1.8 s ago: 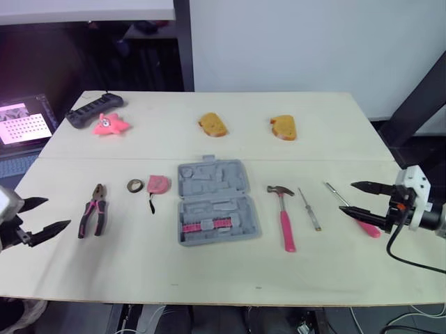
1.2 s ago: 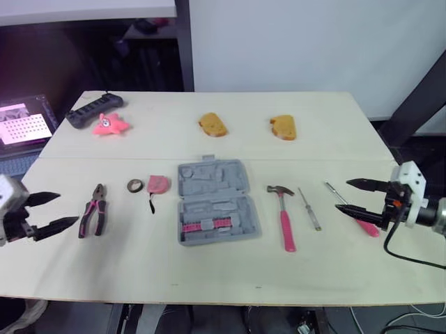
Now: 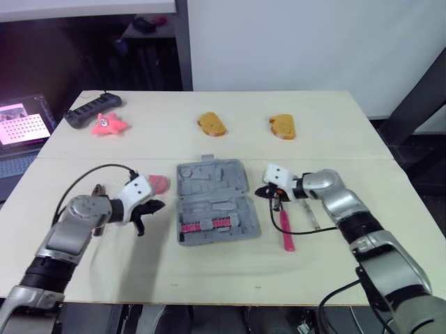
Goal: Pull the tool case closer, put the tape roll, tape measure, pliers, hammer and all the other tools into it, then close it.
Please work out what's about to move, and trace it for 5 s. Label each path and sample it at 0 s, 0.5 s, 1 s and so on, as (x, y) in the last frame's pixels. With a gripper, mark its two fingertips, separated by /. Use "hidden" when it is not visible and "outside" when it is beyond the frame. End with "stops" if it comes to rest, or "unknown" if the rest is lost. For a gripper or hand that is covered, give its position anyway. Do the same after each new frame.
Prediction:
grey tool case: (217, 202) (217, 202) (213, 211) (212, 234) (217, 240) (218, 250) (218, 262) (219, 266) stops
left gripper: (164, 203)/(165, 205) (178, 201)/(179, 202) (181, 204)/(182, 205) (178, 225)/(179, 226) (181, 232)/(182, 233) (182, 239)/(183, 240) (177, 253)/(178, 255) (176, 257)/(176, 259) (177, 258)/(177, 260) stops
right gripper: (255, 192)/(254, 193) (244, 192)/(243, 193) (242, 203)/(242, 205) (245, 225)/(244, 227) (249, 230)/(249, 231) (251, 240)/(251, 242) (253, 253)/(253, 254) (254, 257)/(254, 259) stops

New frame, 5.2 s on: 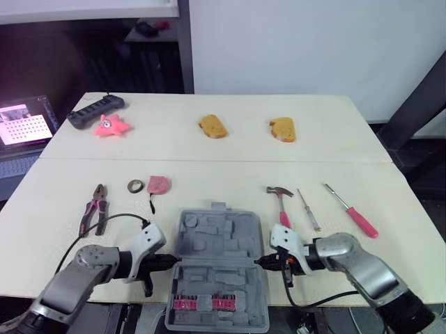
black tape roll: (135, 186) (135, 186) (135, 186) (135, 186) (135, 185) (135, 185) (138, 182) (130, 170) (150, 184) (179, 205) (196, 218)
left gripper: (180, 259)/(181, 260) (90, 245)/(106, 252) (21, 231)/(50, 243) (39, 217)/(69, 228) (80, 200)/(102, 209) (121, 183)/(136, 190) (141, 178)/(151, 186) (130, 166)/(139, 172) (151, 180)/(158, 187) (181, 202)/(186, 209) (199, 214)/(202, 222)
right gripper: (254, 261)/(254, 262) (317, 233)/(309, 243) (354, 203)/(341, 221) (299, 172)/(294, 194) (284, 167)/(278, 194) (269, 162)/(263, 194) (273, 160)/(265, 193) (273, 160)/(265, 193) (271, 162)/(263, 196) (269, 165)/(260, 198) (268, 167)/(259, 199)

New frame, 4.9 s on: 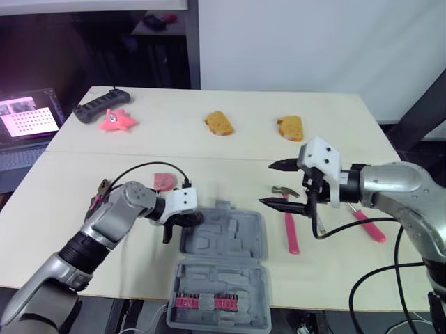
left gripper: (199, 214)/(202, 222) (201, 214)/(201, 222) (195, 198)/(198, 217) (196, 203)/(198, 215) (203, 207)/(205, 216) (202, 214)/(202, 223) (153, 214)/(161, 224) (93, 214)/(111, 224) (33, 213)/(62, 224) (75, 208)/(106, 212) (130, 200)/(156, 199)
right gripper: (268, 167)/(259, 200) (269, 165)/(259, 198) (269, 164)/(259, 198) (268, 165)/(258, 198) (268, 165)/(258, 198) (268, 164)/(258, 198) (295, 171)/(282, 199) (328, 178)/(311, 200) (361, 186)/(341, 202) (307, 166)/(295, 189) (266, 148)/(259, 177)

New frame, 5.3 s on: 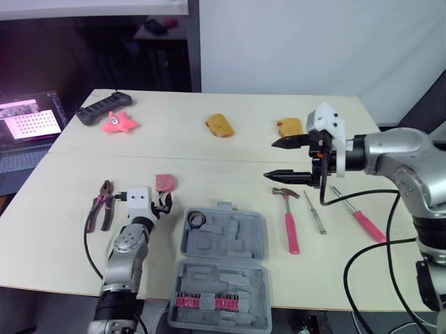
pink tape measure: (164, 183) (164, 184) (154, 221) (149, 237) (146, 246) (142, 254) (141, 256) (142, 256) (146, 241) (178, 226) (216, 212)
left gripper: (151, 193)/(170, 192) (158, 194)/(164, 193) (151, 233)/(155, 232) (142, 239)/(147, 249) (134, 236)/(139, 258) (125, 232)/(131, 266) (141, 237)/(142, 270) (143, 241)/(147, 273) (144, 229)/(149, 256) (176, 213)/(179, 242) (214, 198)/(216, 230)
right gripper: (271, 145)/(263, 175) (272, 146)/(264, 175) (260, 159)/(254, 188) (254, 171)/(253, 202) (250, 181)/(254, 215) (246, 192)/(255, 228) (254, 191)/(260, 228) (258, 188)/(262, 224) (257, 184)/(260, 220) (242, 194)/(245, 215) (224, 206)/(227, 211)

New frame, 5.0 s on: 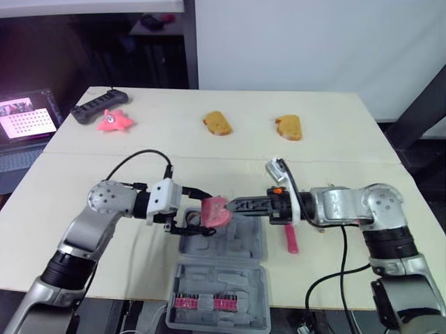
pink tape measure: (216, 212) (220, 215) (250, 242) (280, 269) (289, 274) (292, 274) (292, 274) (292, 274) (291, 273) (275, 230) (252, 225)
left gripper: (214, 198)/(216, 230) (217, 198)/(218, 233) (200, 215)/(199, 255) (183, 232)/(180, 277) (181, 234)/(178, 280) (185, 228)/(181, 273) (185, 226)/(182, 269) (180, 225)/(178, 267) (179, 227)/(176, 269) (169, 228)/(171, 266) (154, 237)/(163, 273)
right gripper: (224, 206)/(227, 211) (220, 209)/(223, 213) (250, 236)/(252, 240) (280, 263)/(281, 267) (297, 263)/(298, 266) (308, 255)/(312, 272) (298, 252)/(303, 292) (289, 256)/(292, 293) (289, 258)/(290, 289) (271, 214)/(270, 245) (252, 213)/(250, 238)

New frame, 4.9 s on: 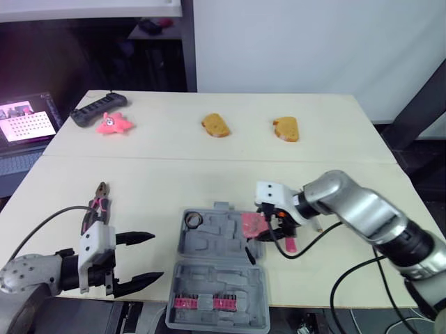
pink tape measure: (256, 225) (248, 224) (245, 224) (243, 224) (242, 223) (242, 222) (242, 222) (242, 222) (242, 222) (243, 222) (246, 222)
left gripper: (155, 236)/(164, 272) (150, 237)/(160, 273) (150, 235)/(160, 271) (151, 232)/(161, 268) (154, 228)/(163, 265) (155, 225)/(164, 261) (149, 222)/(158, 257) (99, 224)/(116, 247) (57, 233)/(82, 247) (47, 232)/(77, 238) (45, 223)/(81, 221)
right gripper: (256, 212)/(254, 238) (248, 213)/(246, 236) (246, 212)/(244, 236) (245, 210)/(243, 233) (243, 208)/(242, 227) (243, 208)/(242, 223) (247, 208)/(245, 224) (312, 206)/(300, 225) (354, 201)/(334, 219) (319, 181)/(306, 204) (257, 163)/(257, 193)

